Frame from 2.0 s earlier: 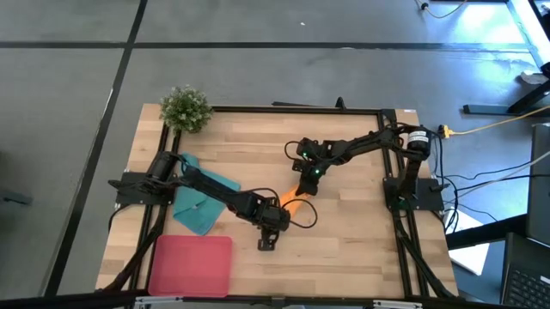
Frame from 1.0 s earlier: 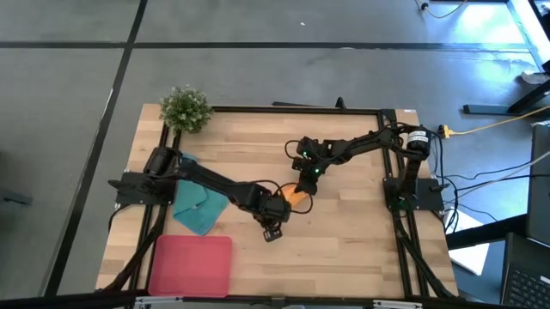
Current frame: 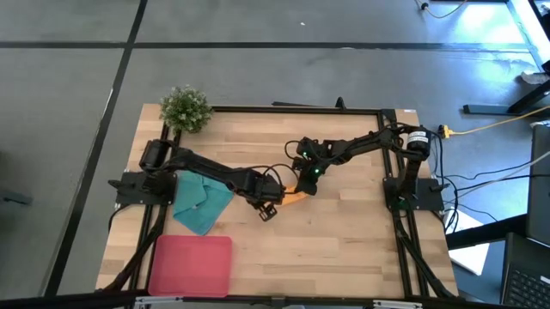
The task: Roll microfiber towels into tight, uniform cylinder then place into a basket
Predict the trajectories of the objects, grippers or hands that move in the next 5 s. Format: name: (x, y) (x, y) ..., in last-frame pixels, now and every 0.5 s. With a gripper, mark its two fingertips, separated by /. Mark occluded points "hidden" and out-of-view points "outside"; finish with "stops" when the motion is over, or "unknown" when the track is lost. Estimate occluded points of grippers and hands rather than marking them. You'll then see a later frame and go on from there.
robot's right gripper: (299, 194)/(299, 194) (296, 194)/(296, 194) (294, 192)/(295, 189) (297, 178)/(298, 174) (311, 176)/(310, 171) (317, 196)/(314, 191) (315, 188)/(313, 180) stops

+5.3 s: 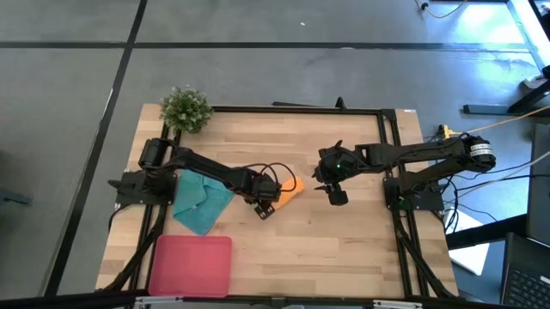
orange microfiber towel: (282, 194) (281, 194) (282, 197) (285, 205) (287, 211) stops
robot's left gripper: (254, 196)/(262, 207) (248, 189)/(261, 205) (248, 185)/(262, 201) (260, 192)/(270, 211) (268, 207)/(275, 229) (267, 216)/(272, 240) (270, 226)/(274, 250) (276, 229)/(279, 253) stops
robot's right gripper: (315, 189)/(313, 178) (315, 189)/(312, 178) (315, 189)/(312, 178) (315, 189)/(312, 178) (315, 189)/(312, 178) (314, 189)/(311, 178) (319, 205)/(315, 195) (322, 224)/(321, 221) (317, 230)/(314, 225) (314, 227)/(309, 219) (310, 222)/(309, 219)

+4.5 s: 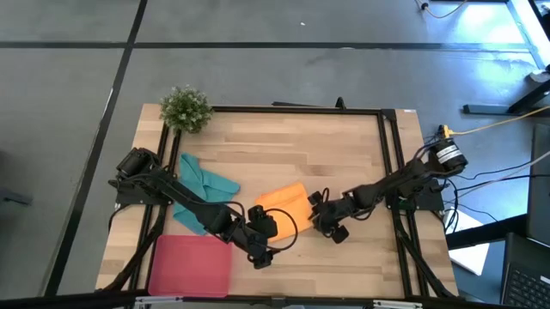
robot's left gripper: (276, 227)/(280, 251) (275, 226)/(279, 251) (274, 223)/(279, 247) (273, 222)/(277, 245) (271, 221)/(276, 244) (271, 220)/(276, 240) (269, 224)/(272, 234) (266, 232)/(266, 232) (267, 232)/(267, 232) (267, 233)/(267, 233) (272, 233)/(272, 233)
robot's right gripper: (314, 227)/(309, 219) (310, 222)/(309, 219) (310, 222)/(310, 221) (308, 224)/(308, 224) (304, 220)/(304, 220) (303, 219)/(303, 219) (303, 219)/(303, 218) (302, 215)/(302, 214) (299, 205)/(299, 204) stops

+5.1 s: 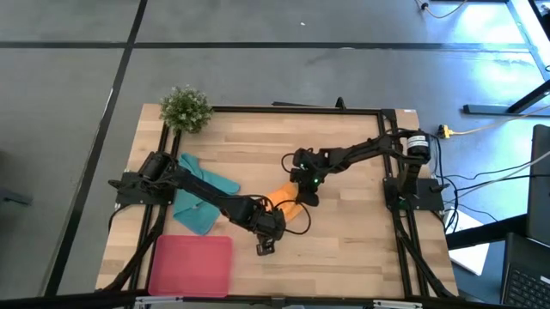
robot's left gripper: (271, 233)/(271, 233) (267, 233)/(267, 233) (266, 233)/(266, 233) (267, 232)/(267, 232) (267, 233)/(267, 233) (266, 231)/(266, 231) (263, 220)/(263, 220) stops
robot's right gripper: (296, 203)/(296, 202) (301, 207)/(301, 207) (306, 220)/(306, 219) (304, 207)/(304, 207) (301, 205)/(301, 205) (301, 204)/(301, 203) (301, 204)/(301, 204) (298, 206)/(298, 205) (295, 206)/(296, 203) (295, 197)/(296, 193) (293, 215)/(292, 210)

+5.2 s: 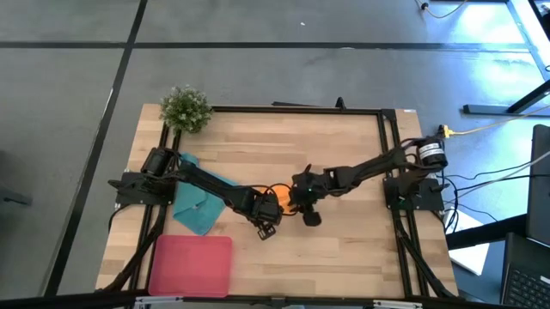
robot's left gripper: (261, 218)/(261, 218) (262, 218)/(262, 218) (257, 210)/(259, 214) (261, 205)/(263, 208) stops
robot's right gripper: (290, 211)/(288, 206) (288, 209)/(287, 203) (287, 209)/(286, 204) (288, 209)/(286, 204) (287, 209)/(286, 204) (287, 209)/(286, 204) (287, 209)/(286, 203) (301, 205)/(300, 199) (310, 221)/(308, 215) (310, 218)/(305, 208) (304, 213)/(300, 203)

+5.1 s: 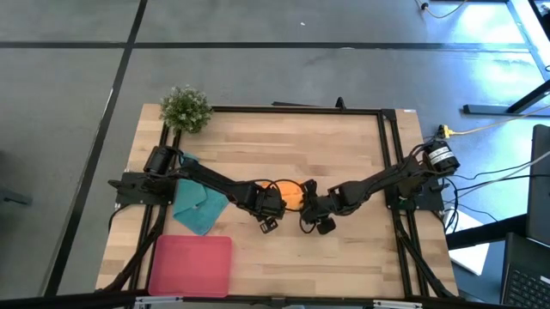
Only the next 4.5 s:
robot's left gripper: (264, 208)/(266, 212) (264, 208)/(266, 212) (265, 209)/(267, 213) (265, 209)/(267, 213) (266, 210)/(268, 213) (266, 210)/(268, 214) (268, 212)/(269, 216) (269, 212)/(269, 217) (269, 213)/(269, 217) (267, 219)/(267, 223)
robot's right gripper: (305, 214)/(301, 204) (304, 213)/(299, 203) (305, 210)/(301, 200) (302, 205)/(302, 204) (303, 207)/(303, 206) (302, 202)/(301, 202) (303, 196)/(303, 196) (301, 191)/(301, 191) (293, 181)/(293, 181) (305, 195)/(305, 195)

